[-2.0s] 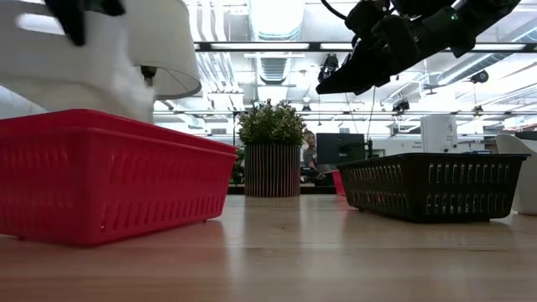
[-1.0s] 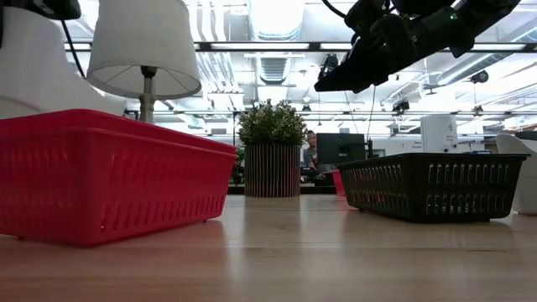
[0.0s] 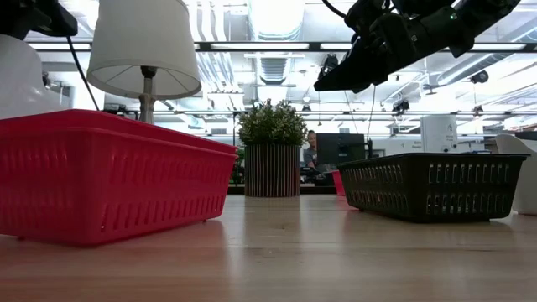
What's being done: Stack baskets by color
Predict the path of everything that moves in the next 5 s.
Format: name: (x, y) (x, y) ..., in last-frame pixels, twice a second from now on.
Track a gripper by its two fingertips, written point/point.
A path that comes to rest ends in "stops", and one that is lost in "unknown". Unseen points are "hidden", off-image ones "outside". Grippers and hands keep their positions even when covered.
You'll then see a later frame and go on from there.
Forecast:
white plastic bin: (22, 102) (20, 101) (24, 106) (33, 117) (41, 142) (44, 158) (46, 159) stops
robot's left gripper: outside outside outside (7, 71)/(7, 71) (10, 100)/(10, 100) (34, 75)/(19, 70) (64, 115)/(56, 116) (16, 120)/(3, 116) outside outside outside
robot's right gripper: (322, 84)/(321, 85) (322, 84)/(321, 85) (322, 84)/(321, 85) (322, 84)/(321, 85) (322, 84)/(321, 85) (322, 84)/(321, 85) (322, 85)/(322, 86) (322, 85)/(322, 86) (319, 87)/(318, 88) (316, 93)/(316, 95) (365, 127)/(367, 128)

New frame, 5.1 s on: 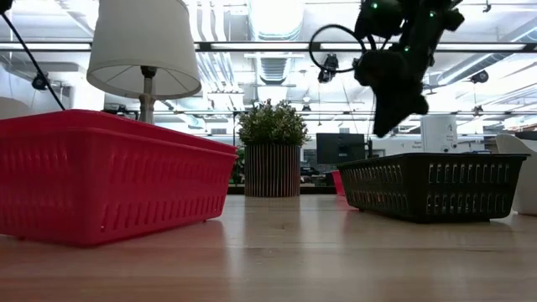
black slotted basket: (432, 187) (432, 187) (432, 187) (432, 187) (430, 187) (427, 187) (423, 182) (393, 118) (409, 108) (420, 123) (424, 140)
robot's right gripper: (378, 127)/(381, 129) (441, 126)/(439, 129) (406, 109)/(408, 115) (421, 112)/(432, 118) (430, 150)/(446, 150) (428, 180)/(438, 178) (418, 165)/(418, 165) (382, 103)/(382, 103) (412, 100)/(412, 100) (432, 112)/(432, 112) (429, 135)/(429, 135)

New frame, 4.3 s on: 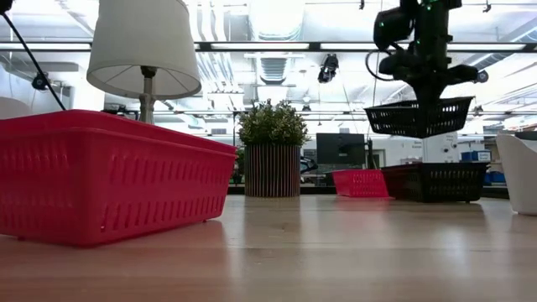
black slotted basket: (419, 117) (423, 133) (426, 150) (430, 167) (432, 177) stops
robot's left gripper: outside outside outside outside outside outside outside stops
robot's right gripper: (426, 106)/(426, 106) (428, 128)/(428, 128) (432, 138)/(434, 139) (439, 128)/(447, 128) (397, 139)/(397, 139) (373, 101)/(373, 101) (354, 81)/(354, 81) (324, 82)/(327, 87) (334, 112)/(342, 114) (350, 154)/(360, 150) (345, 169)/(355, 166)

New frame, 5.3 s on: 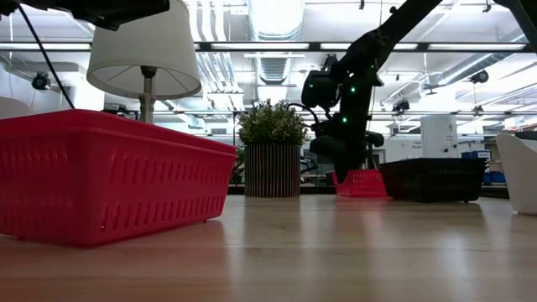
red slotted basket: (363, 183) (359, 150) (343, 105) (296, 67) (243, 87) (200, 102) stops
robot's left gripper: (167, 4)/outside (166, 5)/(163, 1) (167, 5)/(164, 2) (169, 2)/outside outside outside outside outside outside (240, 25)/(239, 5) (252, 80)/(258, 61)
robot's right gripper: (346, 172)/(352, 170) (356, 157)/(357, 157) (360, 92)/(360, 92) (328, 65)/(328, 65) (282, 84)/(282, 84) (256, 115)/(254, 115) (257, 84)/(251, 88) (314, 25)/(300, 34) (333, 1)/(320, 6) outside outside

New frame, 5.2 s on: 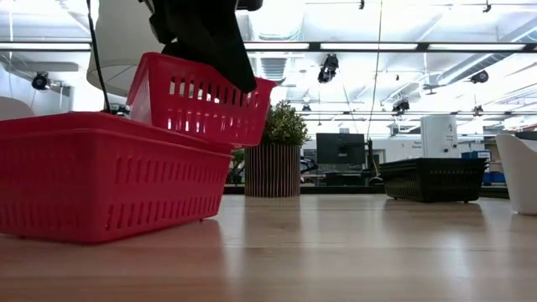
red slotted basket: (200, 102) (170, 68) (126, 50) (95, 62) (106, 83) (124, 108) (143, 147) (151, 165) (182, 168) (214, 171) (232, 173)
nested pair of red baskets: (104, 176) (98, 178) (94, 180) (94, 180) (98, 180) (114, 179) (142, 179) (151, 179) (183, 179) (214, 180) (232, 180)
robot's left gripper: (242, 105)/(248, 90) (214, 87)/(214, 87) outside (32, 30)/(32, 30) outside (43, 82)/(43, 82) (112, 91)/(80, 92) (58, 49)/outside (173, 131)/(172, 131) (170, 46)/(170, 46) (155, 49)/(155, 49)
robot's right gripper: outside outside outside outside outside outside outside outside outside (391, 2)/(381, 2) (365, 55)/(359, 56)

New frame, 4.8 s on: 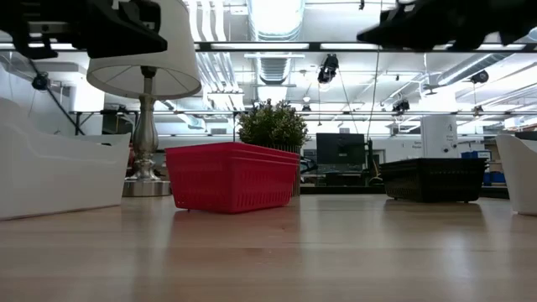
white plastic bin: (530, 174) (530, 174) (530, 174) (530, 174) (530, 174) (514, 172) (497, 170) (454, 125) (405, 66) (379, 47) (343, 33)
robot's left gripper: (165, 46)/(165, 46) (149, 24)/(149, 24) outside outside outside outside outside outside outside outside outside
robot's right gripper: (367, 37)/(361, 38) (360, 45)/(355, 48) (400, 32)/(396, 42) outside outside outside outside outside (517, 60)/(517, 60) outside outside

